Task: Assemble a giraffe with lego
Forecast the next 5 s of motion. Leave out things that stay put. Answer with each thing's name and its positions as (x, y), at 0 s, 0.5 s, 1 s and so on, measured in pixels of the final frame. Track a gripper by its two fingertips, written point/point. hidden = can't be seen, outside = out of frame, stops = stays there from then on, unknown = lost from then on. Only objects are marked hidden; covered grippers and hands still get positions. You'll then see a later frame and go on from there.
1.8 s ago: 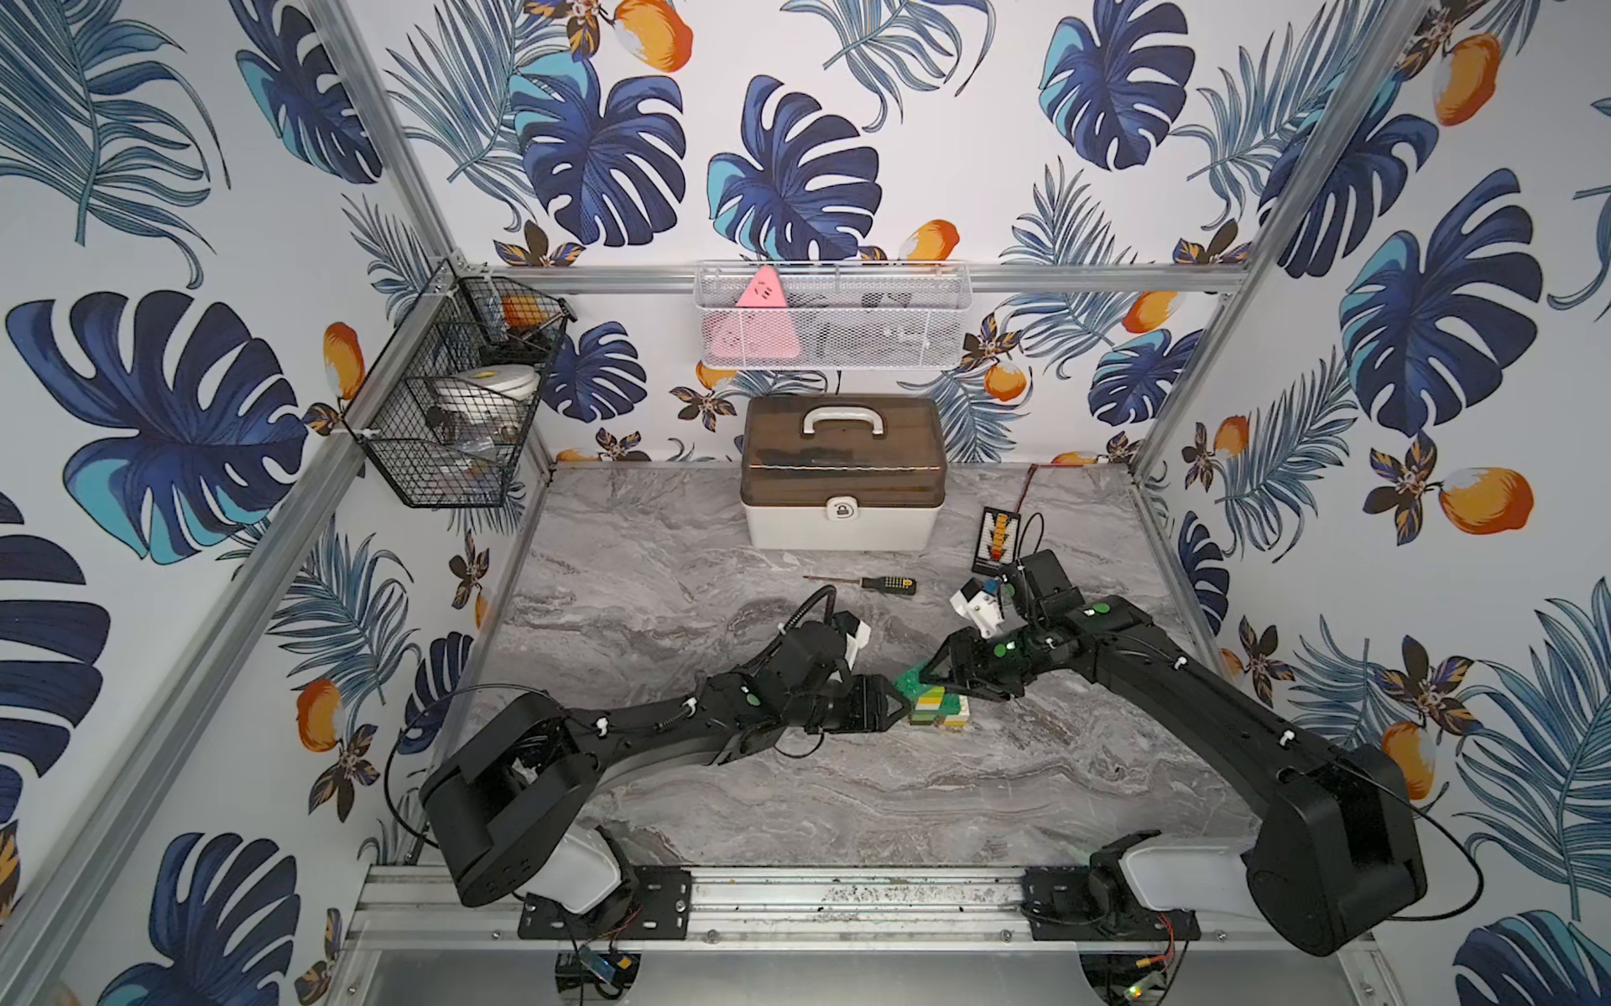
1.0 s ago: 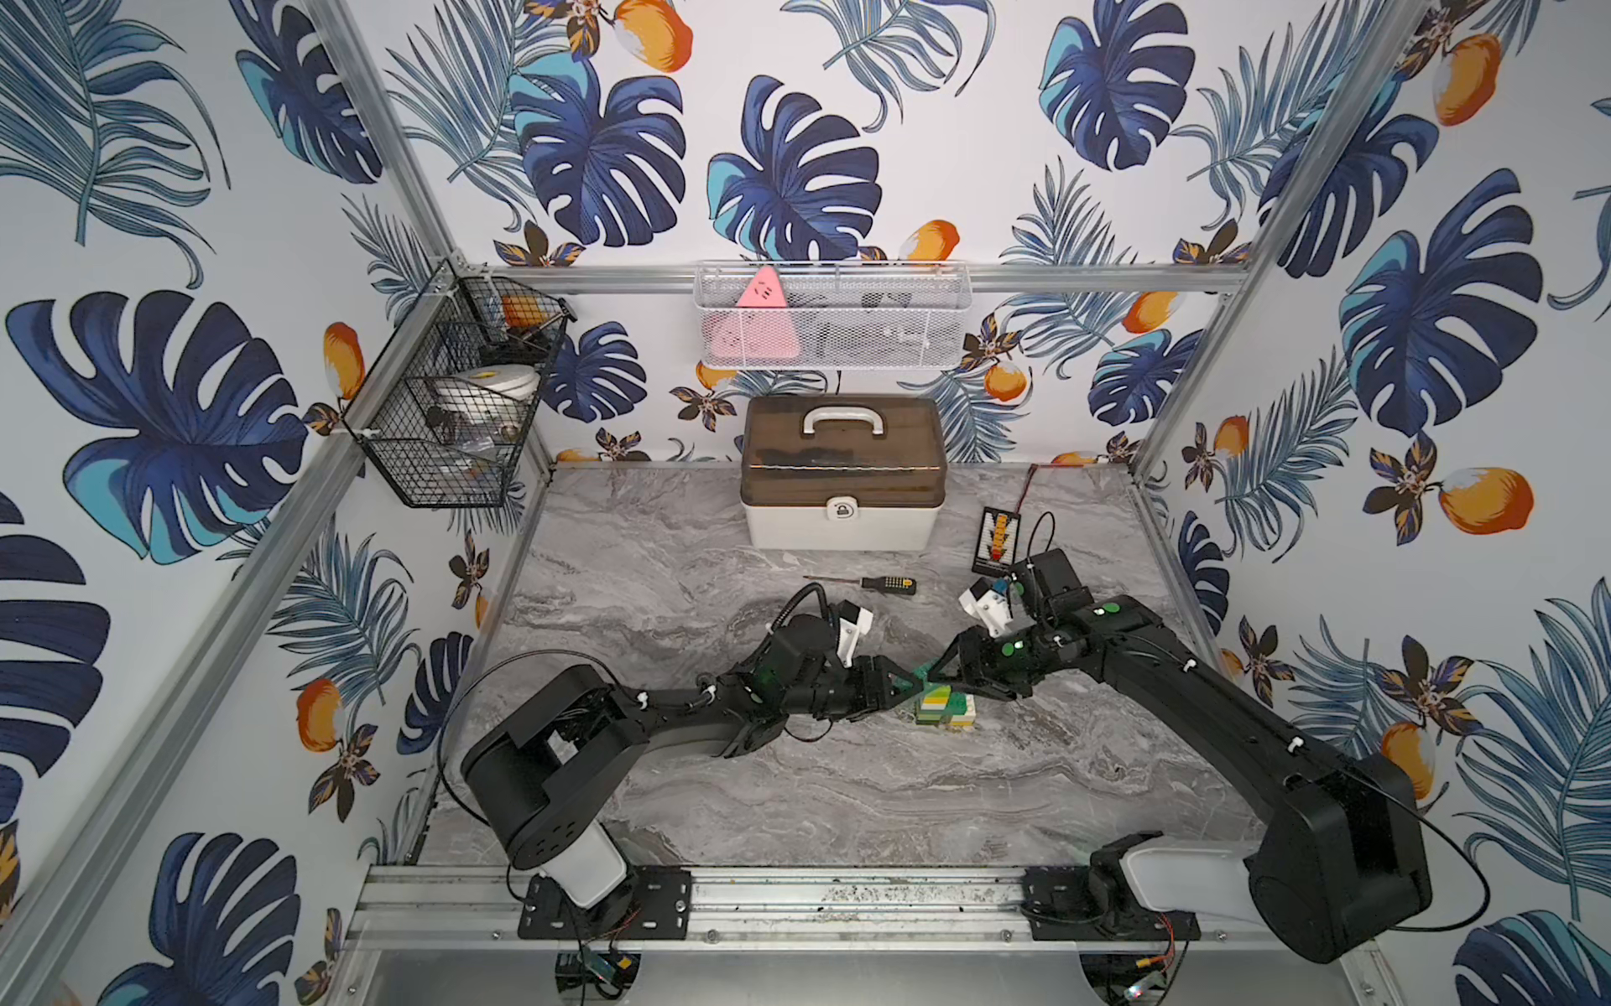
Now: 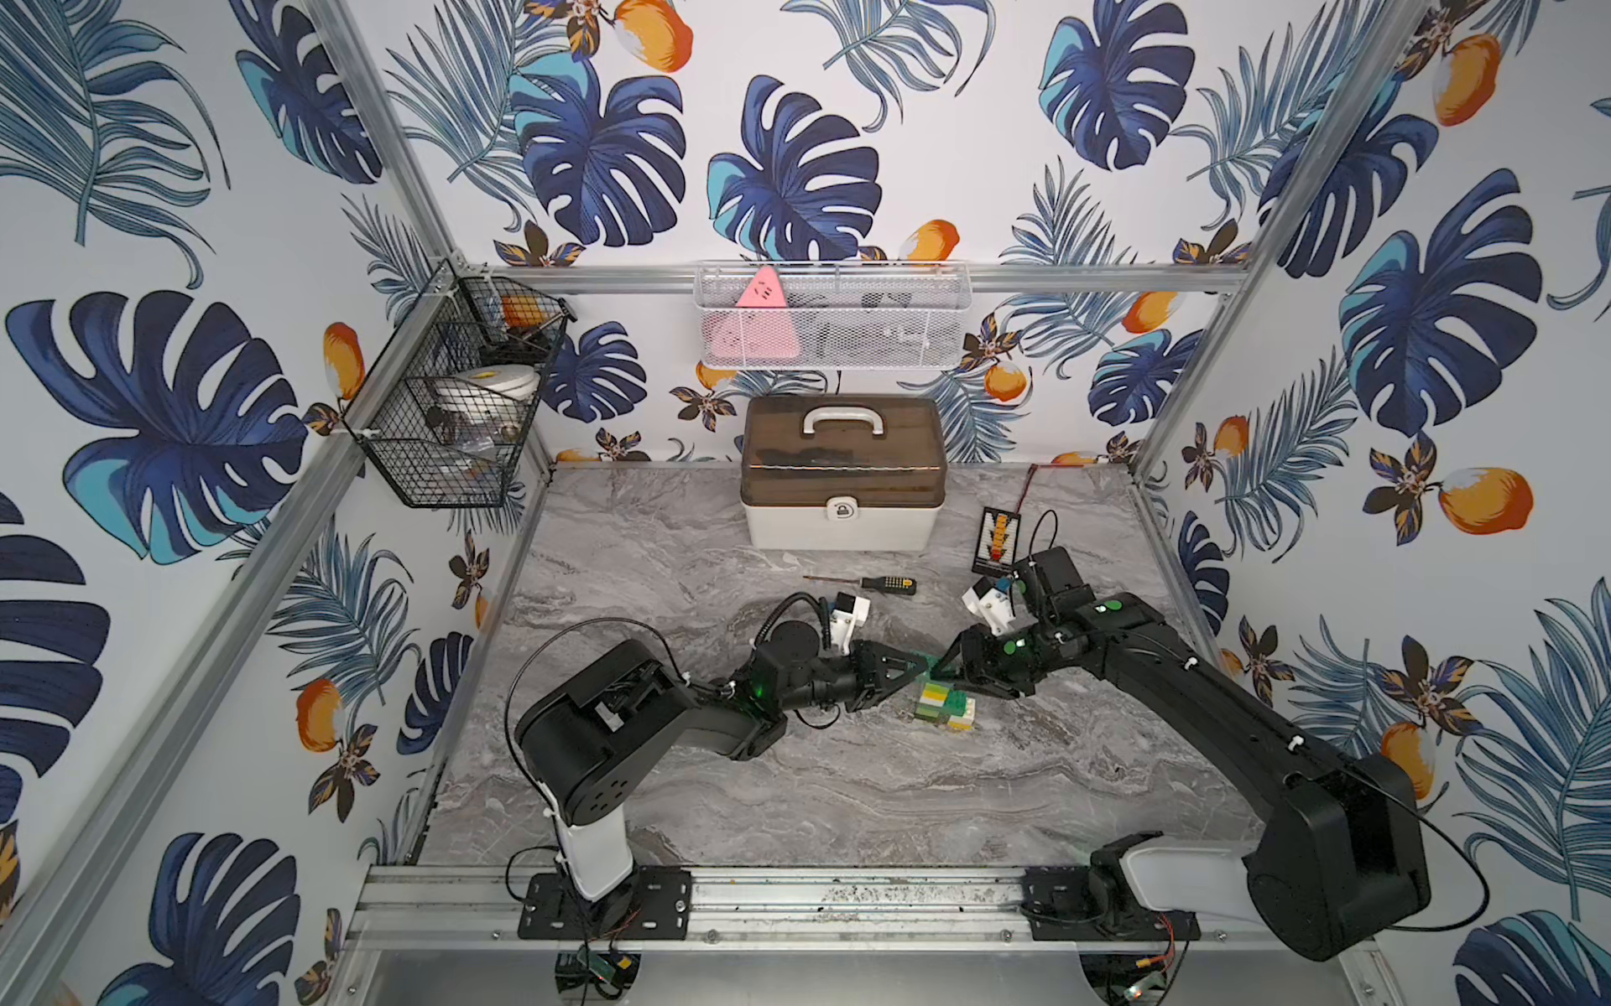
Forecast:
robot's left gripper: (919, 671)/(924, 666) (917, 674)/(922, 668) (917, 674)/(921, 668) (916, 676)/(921, 669) (917, 674)/(921, 668) (905, 679)/(916, 665) (867, 658)/(893, 646) (841, 692)/(882, 698) (849, 685)/(889, 697) stops

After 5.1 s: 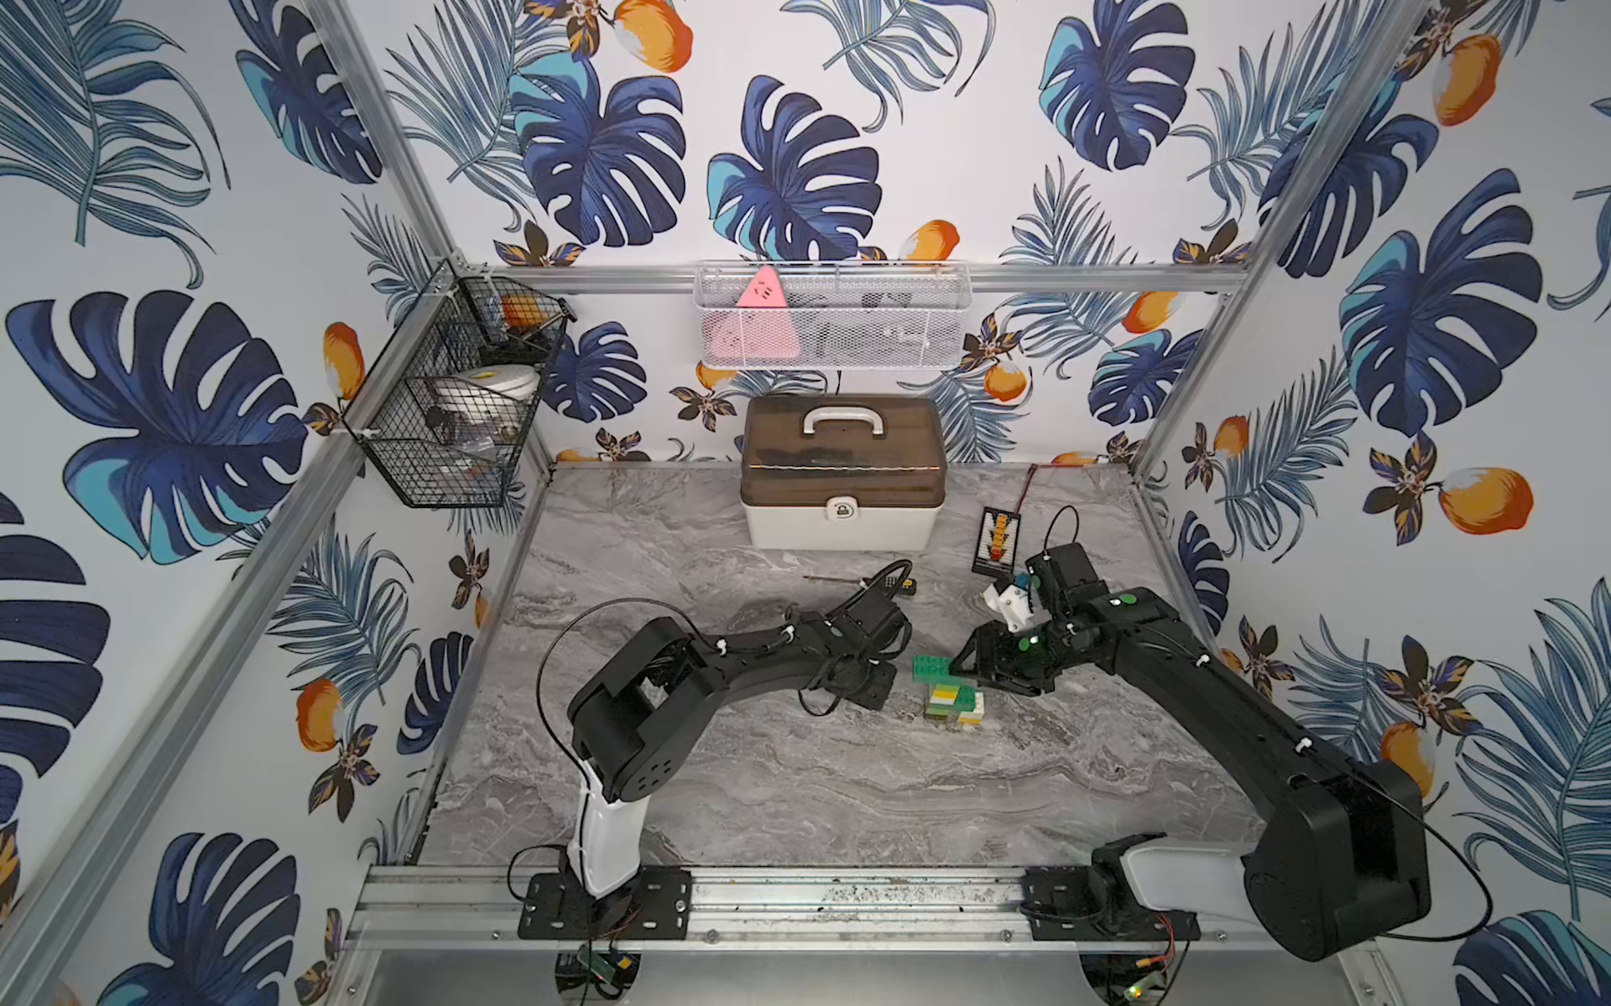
robot's left gripper: (864, 685)/(878, 691) (855, 645)/(875, 652) (866, 599)/(889, 604) (939, 639)/(963, 643) (940, 656)/(964, 659) (935, 647)/(960, 650) (923, 637)/(947, 639) (918, 635)/(942, 637) (930, 646)/(953, 653) stops
robot's right gripper: (953, 670)/(980, 680) (956, 669)/(992, 681) (956, 656)/(996, 670) (986, 660)/(1045, 673) (991, 675)/(1053, 690) (995, 692)/(1054, 705) (992, 701)/(1051, 714) (978, 708)/(1036, 719) (978, 698)/(1037, 712) (986, 681)/(1046, 699) (988, 675)/(1046, 694)

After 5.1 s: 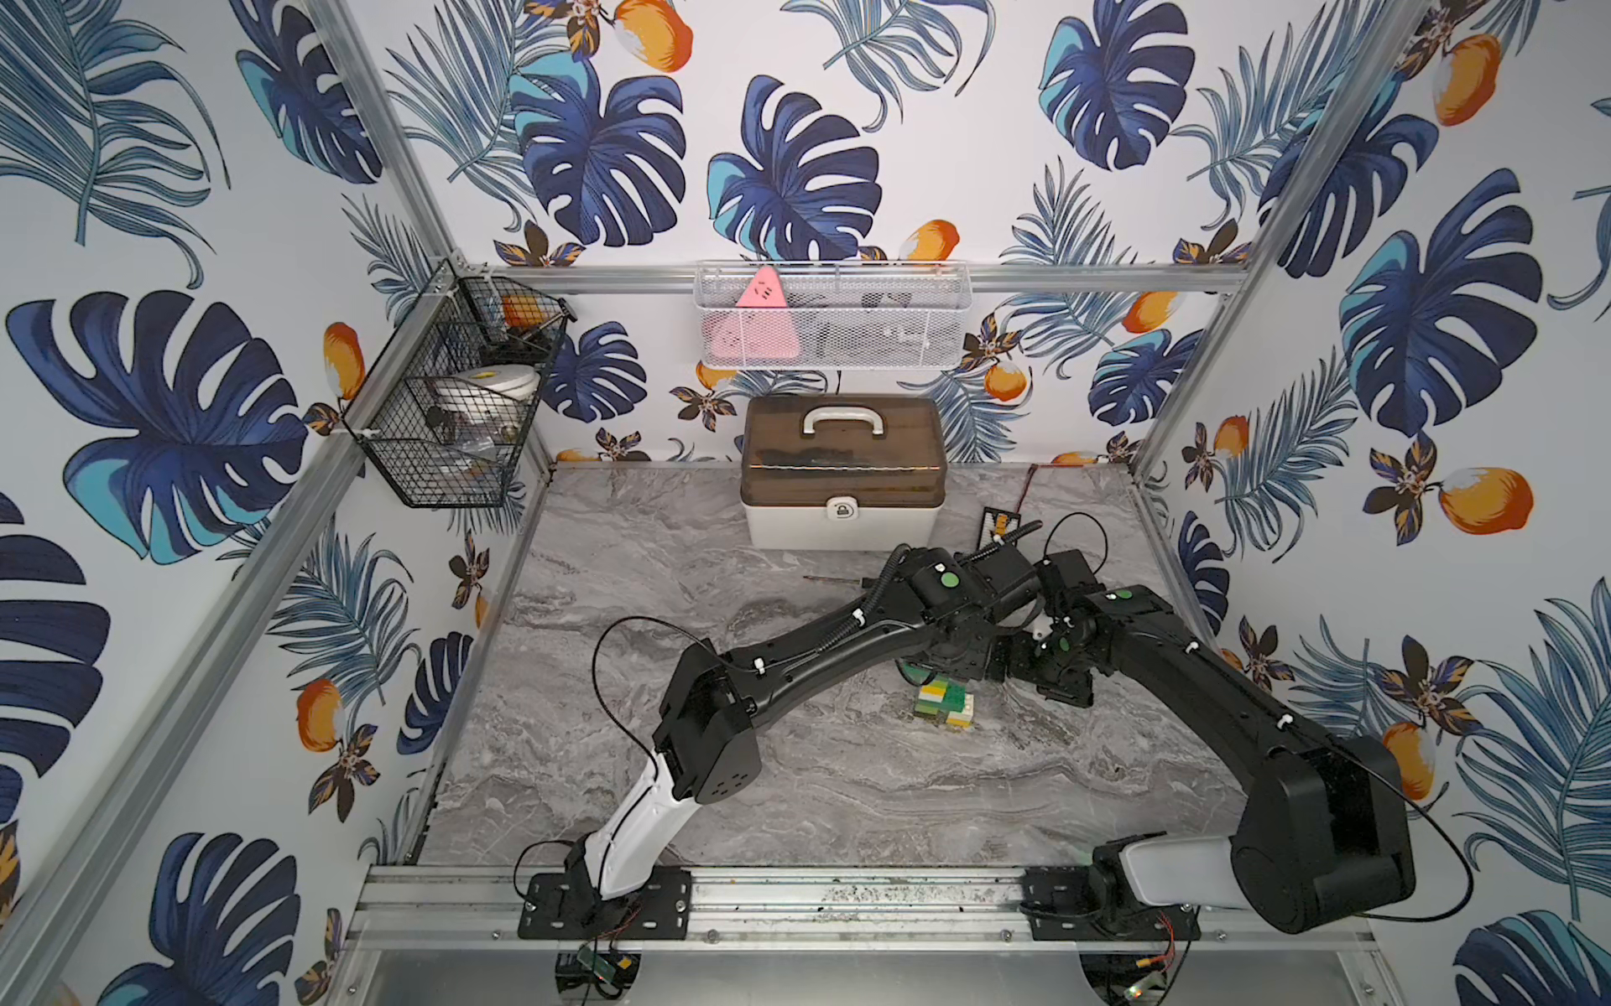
robot's left gripper: (932, 657)/(955, 663) (933, 657)/(956, 663) (930, 660)/(953, 665) (930, 658)/(953, 663) (924, 660)/(946, 666) (925, 661)/(948, 667) (925, 661)/(948, 667) (919, 661)/(945, 668) (911, 658)/(952, 668) (884, 625)/(941, 635) (812, 623)/(867, 626)
robot's right gripper: (988, 675)/(1046, 693) (989, 673)/(1047, 690) (991, 669)/(1049, 685) (991, 668)/(1049, 684) (990, 668)/(1047, 684) (990, 665)/(1047, 682) (991, 652)/(1048, 669) (991, 652)/(1048, 668) (991, 651)/(1048, 667) (985, 641)/(1045, 656) (941, 657)/(1000, 660)

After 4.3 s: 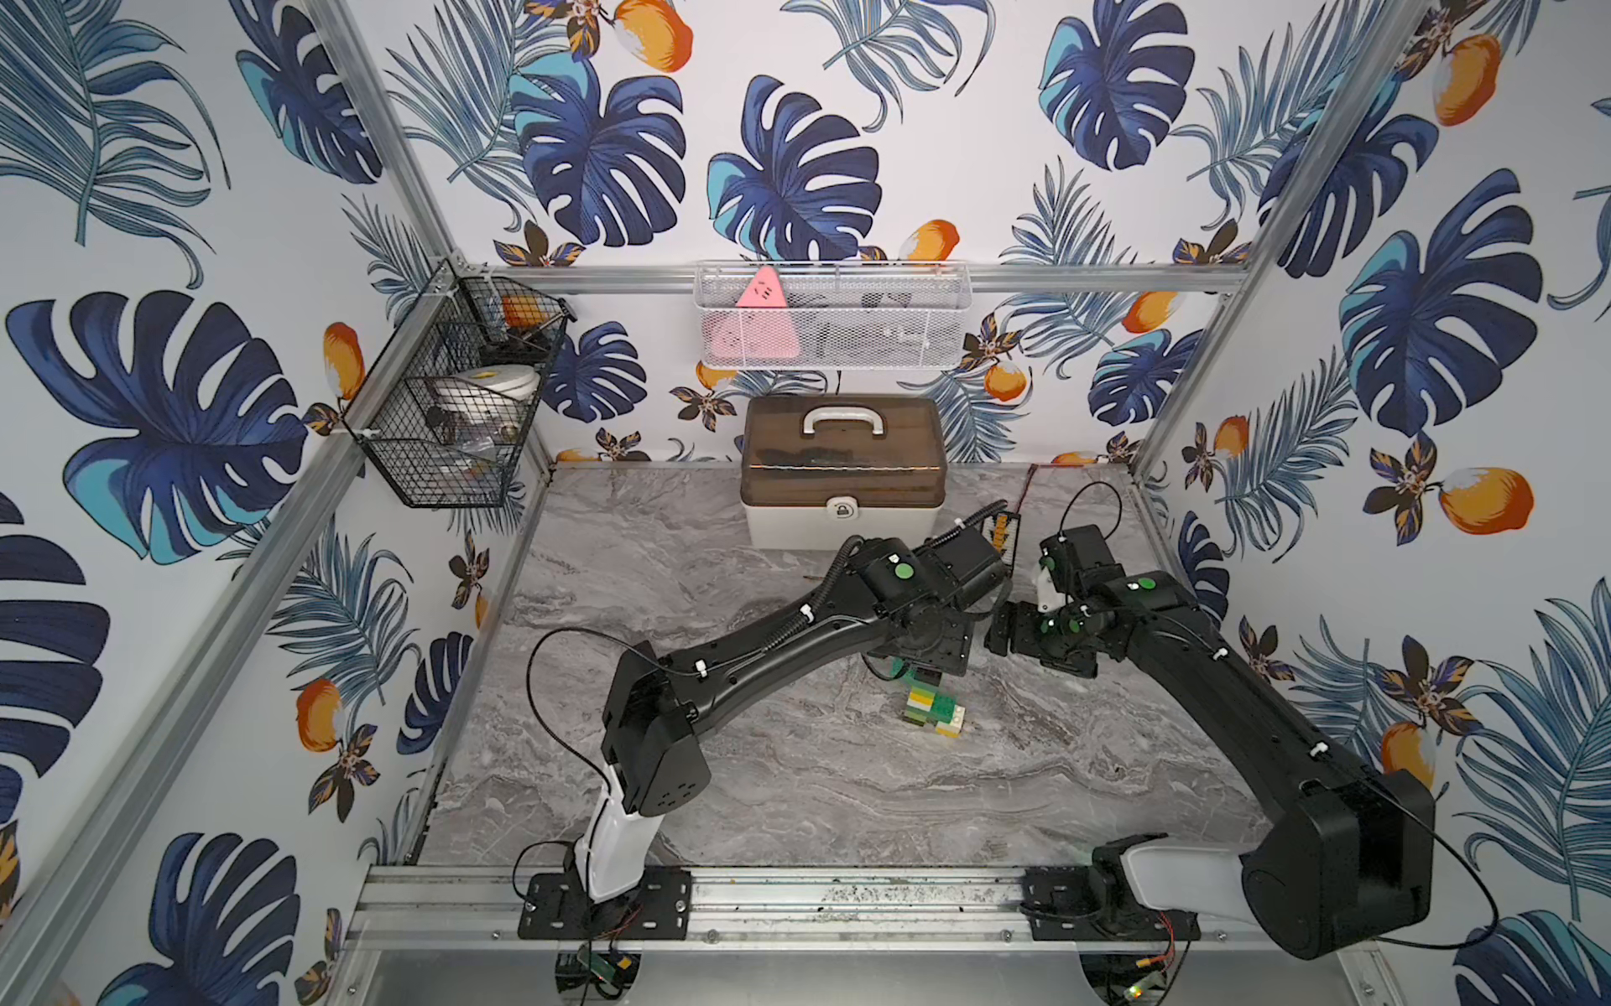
robot's left gripper: (898, 642)/(952, 653) (843, 618)/(899, 623) (800, 634)/(854, 636) (798, 639)/(851, 641) (799, 640)/(853, 641) (803, 636)/(856, 638) (789, 650)/(856, 658) (848, 734)/(905, 782) (892, 724)/(954, 761) (896, 690)/(956, 714) (904, 683)/(947, 698)
robot's right gripper: (987, 642)/(1046, 658) (963, 646)/(1022, 655) (934, 665)/(993, 668) (931, 663)/(989, 665) (928, 666)/(982, 669) (929, 665)/(984, 669) (940, 662)/(998, 667) (940, 653)/(1002, 661) (962, 678)/(1025, 693) (972, 673)/(1033, 691) (974, 673)/(1035, 691)

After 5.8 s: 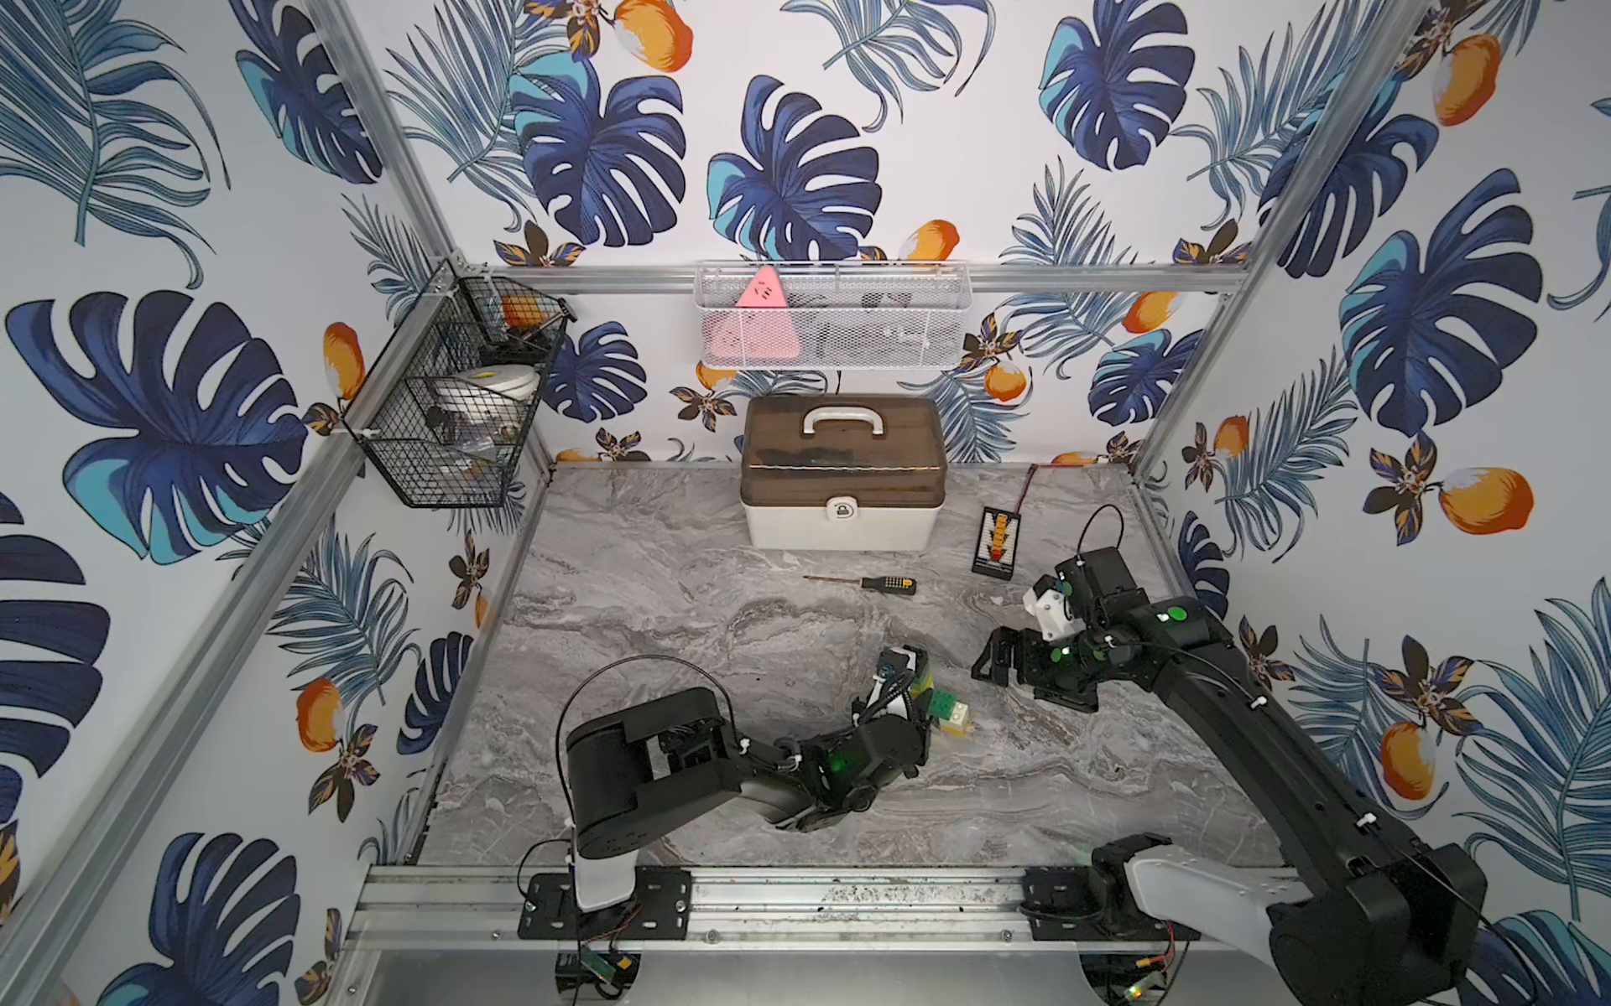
green, yellow and white lego giraffe body: (929, 694) (933, 698) (919, 692) (864, 718) (821, 740) (822, 744) (819, 753) stops
small black lego brick: (916, 659) (922, 661) hidden hidden hidden hidden hidden (848, 704) stops
robot's left gripper: (907, 685)/(928, 692) (912, 691)/(933, 699) (897, 663)/(919, 673) (834, 680)/(855, 692) (818, 719)/(837, 733) (816, 726)/(834, 740) (810, 735)/(833, 752) (806, 710)/(850, 739) (739, 641)/(804, 650) (624, 615)/(687, 607) (623, 608)/(682, 603)
robot's right gripper: (974, 672)/(1034, 691) (974, 673)/(1033, 692) (992, 632)/(1053, 653) (1013, 601)/(1073, 631) (1031, 588)/(1092, 617) (1041, 583)/(1110, 603) (1050, 582)/(1122, 601) (1044, 587)/(1115, 604) (1010, 608)/(1075, 625) (998, 620)/(1056, 628) (998, 603)/(1051, 605)

